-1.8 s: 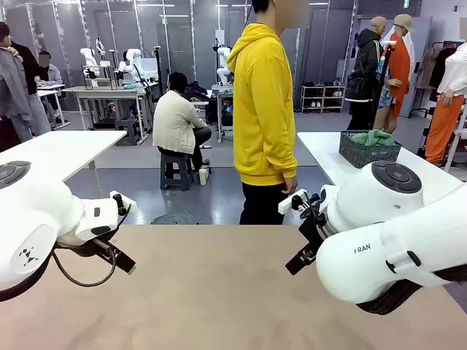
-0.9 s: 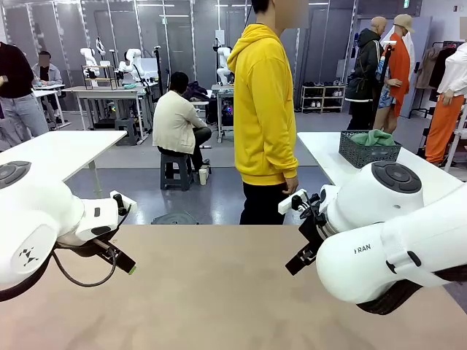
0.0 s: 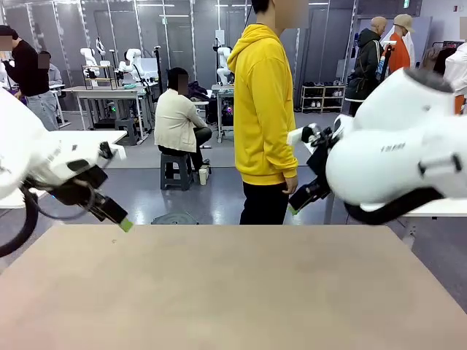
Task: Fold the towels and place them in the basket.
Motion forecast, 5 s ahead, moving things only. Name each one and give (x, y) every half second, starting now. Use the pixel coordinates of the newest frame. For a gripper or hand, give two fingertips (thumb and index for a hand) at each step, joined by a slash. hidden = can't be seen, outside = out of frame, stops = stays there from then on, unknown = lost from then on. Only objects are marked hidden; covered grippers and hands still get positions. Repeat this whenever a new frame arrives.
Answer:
dark gray plastic basket: hidden (370, 149) (370, 149) (370, 149) (370, 149) (370, 149) (370, 149) (370, 149) (355, 147) (342, 132) (351, 116)
green towel: hidden (373, 139) (373, 139) (373, 139) (373, 139) (373, 139) (373, 139) (373, 139) (360, 136) (348, 122) (350, 111)
hand on the left: (291, 190)/(283, 192) (291, 190)/(283, 192) (291, 190)/(282, 192) (291, 192)/(282, 195) (291, 194)/(282, 197) (301, 188)/(296, 194) (359, 152)/(359, 159) (378, 142)/(381, 149) (360, 139)/(363, 148) (352, 126)/(352, 136) (361, 111)/(360, 119)
hand on the right: outside outside outside outside outside outside (333, 120)/(338, 122) (346, 121)/(352, 126) (342, 125)/(350, 127) outside (338, 94)/(343, 93)
robot's left gripper: (127, 225)/(106, 215) (57, 198)/(57, 205) outside outside outside stops
robot's right gripper: (320, 197)/(294, 209) (370, 198)/(355, 189) (440, 210)/(443, 187) outside stops

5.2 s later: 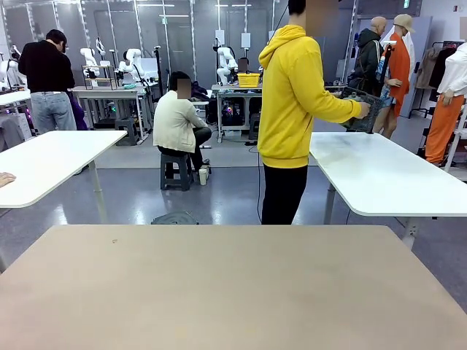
dark gray plastic basket: (360, 110) (367, 104) (370, 95) (362, 100) (360, 127) (386, 153) (419, 171) (433, 177) stops
green towel: (354, 108) (341, 134) (339, 136) (338, 137) (338, 137) hidden (338, 137) hidden (338, 137) stops
hand on the left: (369, 105)/(368, 112) (374, 99)/(377, 105) (375, 91)/(378, 96) (367, 94)/(371, 100) (362, 120)/(367, 128) (385, 148)/(390, 159) (422, 164)/(427, 177) (423, 167)/(428, 178) (349, 173)/(350, 181) (307, 180)/(302, 187) (304, 186)/(295, 190)
hand on the right: (338, 94)/(343, 93) (342, 94)/(347, 93) (343, 90)/(349, 88) (344, 93)/(350, 91) (347, 110)/(354, 108) (364, 128)/(370, 125) outside outside outside outside outside

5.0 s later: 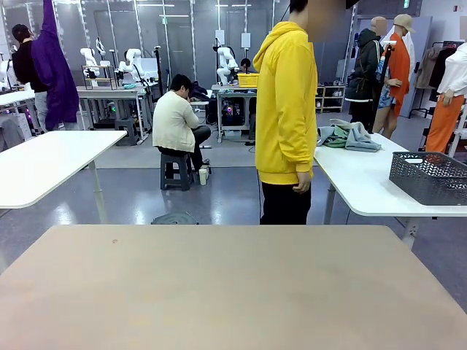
light blue towel: (362, 140) (362, 140) (363, 139) (336, 159) (309, 179) (272, 192) (240, 199) (228, 197) (211, 266) (212, 299) (212, 299)
hand on the left: (304, 186)/(295, 190) (309, 184)/(300, 189) (300, 183)/(290, 187) (302, 169)/(295, 175) (304, 155)/(301, 164) (257, 170)/(255, 178) (211, 176)/(211, 183) (174, 157)/(176, 167) (158, 188)/(154, 201) (183, 232)/(181, 245) (237, 208)/(234, 216)
hand on the right: outside (341, 120)/(348, 120) (365, 126)/(371, 125) (333, 140)/(337, 144) (301, 153)/(304, 163) (291, 165)/(292, 172) (283, 171)/(284, 177) (279, 164)/(285, 170) (276, 189)/(280, 199) (269, 235)/(275, 246) (287, 203)/(290, 212)

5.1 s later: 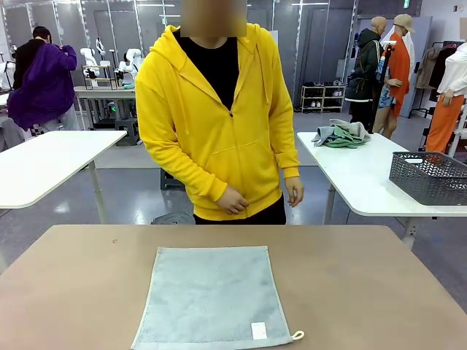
blue-gray towel: (325, 135) (325, 135) (325, 135) (325, 135) (325, 135) hidden (343, 113) (345, 128) (341, 136) (365, 134) (377, 138)
hand on the left: (248, 203)/(244, 210) (265, 200)/(261, 206) (292, 190)/(286, 195) (306, 193)/(297, 196) (319, 200)/(309, 202) (332, 171)/(329, 174) (353, 117)/(354, 124) (349, 111)/(350, 117) (352, 113)/(353, 120) (372, 106)/(374, 113) (378, 111)/(380, 118)
hand on the right: (290, 197)/(293, 206) (292, 181)/(293, 188) (296, 159)/(299, 165) (296, 148)/(300, 153) outside outside outside (341, 103)/(346, 100) (339, 109)/(345, 109) (351, 101)/(357, 101) (360, 96)/(367, 96)
robot's left gripper: outside outside outside outside outside (22, 269)/(50, 230) (45, 300)/(71, 259) (50, 300)/(75, 260) (59, 299)/(82, 259) (119, 323)/(133, 283) (134, 338)/(145, 299)
robot's right gripper: outside outside outside (466, 215)/outside (410, 200)/(431, 209) (357, 229)/(380, 261) (330, 254)/(340, 292) (324, 254)/(331, 291) (319, 259)/(327, 296) (294, 281)/(300, 320) (286, 295)/(291, 334)

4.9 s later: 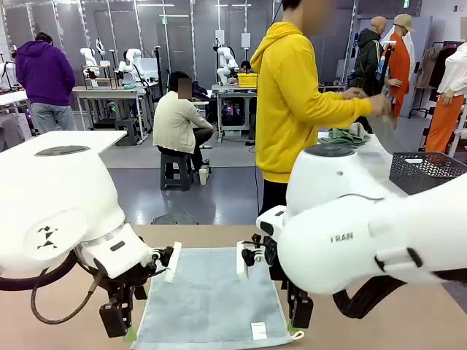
blue-gray towel: (384, 133) (350, 160) (349, 158) (351, 159) (351, 161) (350, 160) (350, 154) (352, 159) (356, 164) stops
hand on the left: (387, 101)/(390, 108) (342, 151)/(338, 159) (369, 145)/(369, 153) (378, 153)/(379, 159) (371, 160)/(370, 166) (354, 163)/(352, 169) (348, 163)/(346, 170) (346, 167)/(343, 174) (358, 164)/(356, 170) (364, 162)/(364, 169) (360, 159)/(360, 167)
hand on the right: (360, 96)/(367, 96) outside outside outside outside outside (350, 139)/(356, 141) (359, 150)/(367, 147) (360, 159)/(366, 160) outside outside
robot's left gripper: (133, 336)/(145, 297) (138, 346)/(149, 307) outside/(151, 321) outside/(151, 325) outside/(152, 330) outside/(152, 344) (151, 349)/(152, 343) (151, 344)/(152, 340) (143, 332)/(144, 328) (144, 327)/(145, 322) (157, 299)/(158, 295)
robot's right gripper: (287, 291)/(292, 329) (282, 308)/(287, 348) (278, 314)/outside (276, 319)/outside (276, 322)/outside (277, 338)/(278, 348) (278, 335)/(278, 343) (280, 343)/(280, 345) (279, 321)/(279, 322) (279, 316)/(279, 318) (273, 295)/(273, 296)

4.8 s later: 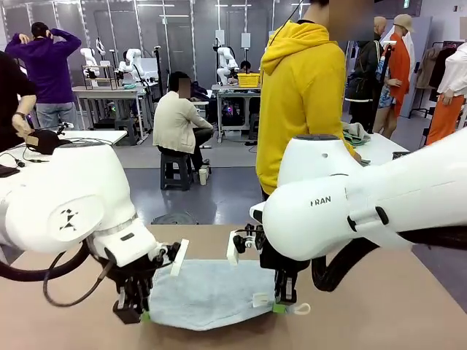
light blue towel: (211, 294) (213, 292) (214, 287) (215, 282) stops
blue-gray towel: (358, 165) hidden hidden (373, 187) stops
light gray towel: (352, 131) (352, 131) hidden hidden hidden hidden hidden (341, 117) (340, 115) (340, 111) hidden
hand on the left: (360, 159)/(360, 167) outside outside (356, 180)/(353, 186) outside outside outside outside outside (344, 90)/(346, 95) outside
hand on the right: outside outside outside outside outside outside (327, 120)/(333, 120) (337, 108)/(342, 107) outside outside (346, 113)/(352, 114)
robot's left gripper: (147, 320)/(148, 316) (165, 281)/(165, 278) (169, 267)/(169, 264) (164, 260)/(165, 258) (167, 259)/(168, 256) (167, 258)/(170, 241) (164, 255)/(168, 234) (161, 251)/(165, 230) (162, 252)/(166, 231) (145, 250)/(143, 229) (97, 261)/(88, 240)
robot's right gripper: (278, 310)/(278, 312) (267, 283)/(267, 284) (266, 272)/(266, 272) (265, 261)/(265, 262) (262, 258)/(262, 259) (262, 245)/(257, 261) (269, 241)/(264, 260) (270, 238)/(265, 258) (269, 239)/(265, 258) (275, 228)/(263, 246) (292, 252)/(265, 263)

